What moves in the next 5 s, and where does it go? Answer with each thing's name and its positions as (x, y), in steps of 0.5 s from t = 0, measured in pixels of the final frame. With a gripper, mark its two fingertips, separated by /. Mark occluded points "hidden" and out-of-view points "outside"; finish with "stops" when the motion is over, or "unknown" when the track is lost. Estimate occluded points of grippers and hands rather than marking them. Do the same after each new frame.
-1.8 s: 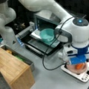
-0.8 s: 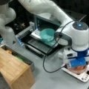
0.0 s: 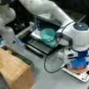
orange toy carrot: (80, 66) (80, 66) (80, 66) (80, 64) (80, 60) (83, 58) (84, 58) (85, 57) (86, 57) (86, 57) (85, 56)
pink pan with white handle: (75, 65) (74, 64) (74, 64) (73, 64) stops
gripper: (73, 66)/(86, 64) (75, 66)/(85, 65) (77, 65)/(83, 65) (77, 64)/(83, 63) (76, 60)/(82, 59) (78, 59)/(86, 58) (82, 56)/outside (82, 57)/outside stops

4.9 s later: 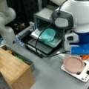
orange toy carrot: (86, 57) (83, 55) (80, 52) (76, 50) (71, 47) (66, 42) (58, 40) (52, 37) (47, 35) (46, 33) (45, 31)
gripper: (82, 57)/outside (82, 57)/outside (78, 53)/(85, 55) (73, 49)/(80, 51) (68, 46)/(75, 48) (64, 41)/(70, 44) (56, 40)/(61, 42) (49, 38)/(53, 41) (46, 35)/(50, 37) (44, 33)/(48, 35) (44, 32)/(48, 33)

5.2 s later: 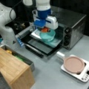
orange toy carrot: (45, 30) (45, 29) (45, 29) (48, 36) (47, 36) (46, 37) (46, 37) (46, 37) stops
gripper: (44, 30)/(48, 32) (45, 29)/(48, 31) (45, 29)/(49, 30) (44, 28)/(50, 30) (43, 28)/(51, 30) (43, 28)/(51, 31) (44, 28)/(52, 31) (44, 30)/(52, 32) (43, 34)/(53, 34) (43, 39)/(54, 37) (42, 41)/(53, 37)

